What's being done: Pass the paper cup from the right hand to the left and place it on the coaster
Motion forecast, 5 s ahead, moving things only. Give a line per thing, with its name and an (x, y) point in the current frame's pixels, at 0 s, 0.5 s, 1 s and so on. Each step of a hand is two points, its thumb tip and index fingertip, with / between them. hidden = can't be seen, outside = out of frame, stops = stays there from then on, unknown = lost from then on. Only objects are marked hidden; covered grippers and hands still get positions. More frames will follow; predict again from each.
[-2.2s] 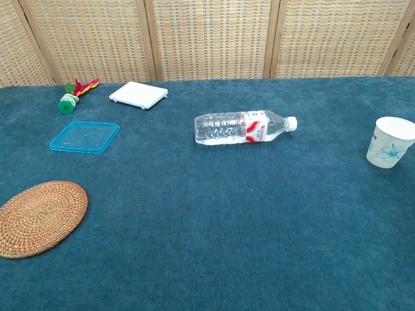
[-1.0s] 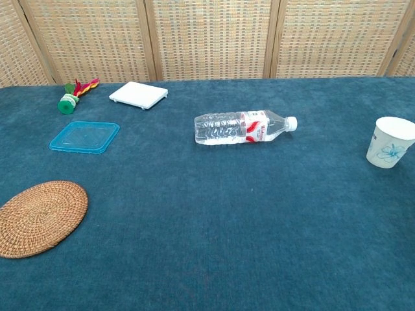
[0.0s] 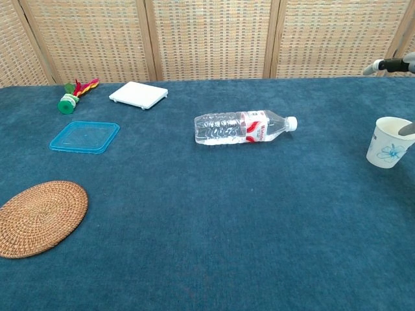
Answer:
white paper cup with blue flowers: (391, 142) (391, 142) (391, 142) (392, 143) (386, 140) (330, 132) (257, 132) (203, 151) (188, 166) (185, 169) (185, 169)
right robot hand: (399, 133)/(364, 73) (403, 143)/(370, 89) (401, 150)/(371, 105) (398, 151)/(382, 120) (391, 148)/(379, 121) (336, 141)/(321, 111) (265, 143)/(249, 111) (211, 163)/(194, 130) (201, 180)/(179, 139) (229, 178)/(197, 120) (315, 167)/(282, 95)

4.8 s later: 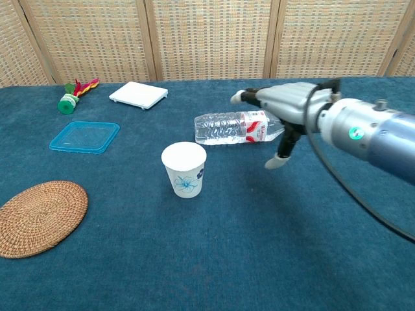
white paper cup with blue flowers: (185, 169) (185, 169) (185, 169) (185, 169) (185, 169) (185, 169) (185, 169) (183, 170) (172, 164) (102, 147) (41, 171)
right robot hand: (266, 167)/(231, 102) (388, 168)/(357, 86) outside outside outside outside outside outside outside outside outside
left robot hand: outside outside outside (6, 140)/(51, 41) (80, 155)/(133, 87) (125, 169)/(178, 113) (160, 180)/(208, 132) (168, 178)/(194, 148) (160, 165)/(180, 142) (86, 150)/(112, 124) (21, 176)/(54, 150)

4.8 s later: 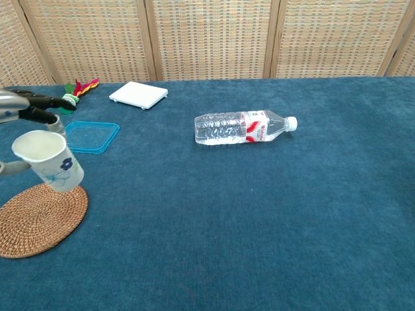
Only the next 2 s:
white paper cup with blue flowers: (49, 160) (29, 188) (26, 190) stops
left robot hand: (29, 165)/(62, 137) (8, 192)/(41, 170) (2, 198)/(46, 159) (0, 191)/(40, 137) outside

